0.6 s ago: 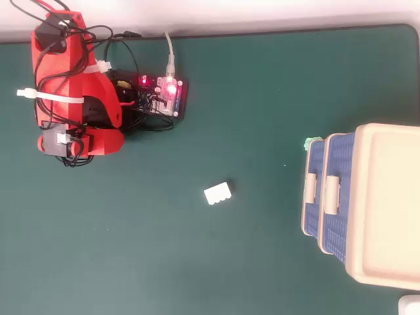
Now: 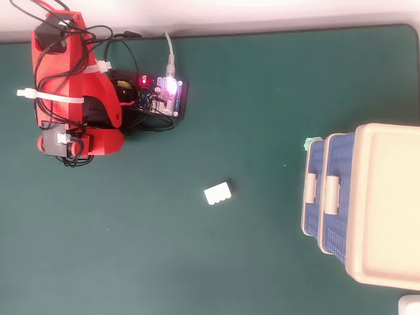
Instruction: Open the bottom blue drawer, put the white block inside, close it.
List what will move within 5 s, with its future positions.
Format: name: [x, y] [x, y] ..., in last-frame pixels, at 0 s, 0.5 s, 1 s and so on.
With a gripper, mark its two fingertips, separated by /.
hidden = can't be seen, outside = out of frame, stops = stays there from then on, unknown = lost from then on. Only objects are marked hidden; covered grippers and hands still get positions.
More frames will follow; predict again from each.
blue drawer with beige handle: [352, 192] [352, 192] [352, 192] [352, 192] [352, 192] [352, 192] [333, 191] [300, 189] stops
gripper: [94, 148]/[113, 148] [121, 210]/[143, 210] [282, 203]/[294, 204] [303, 188]/[310, 185] [315, 184]/[323, 181] [322, 184]/[324, 184] [302, 182]/[304, 182] [261, 193]/[262, 193] [216, 188]/[227, 193] [203, 206]/[221, 218] [212, 201]/[230, 211]

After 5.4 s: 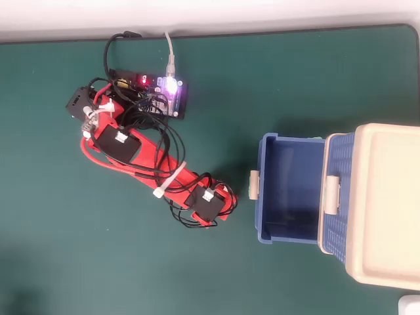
white block: [215, 194] hidden [237, 205] [295, 190] [299, 193] [300, 193] hidden hidden hidden hidden hidden
blue drawer with beige handle: [299, 190] [299, 190] [299, 190] [299, 190] [299, 190] [300, 190] [320, 191] [352, 192] stops
gripper: [216, 194]/[234, 203] [208, 189]/[217, 194] [277, 194]/[289, 197] [304, 187]/[322, 190] [226, 183]/[252, 184] [226, 195]/[250, 193] [278, 196]/[301, 193] [301, 197]/[324, 194] [103, 244]/[127, 252] [86, 158]/[106, 160] [91, 146]/[112, 148]

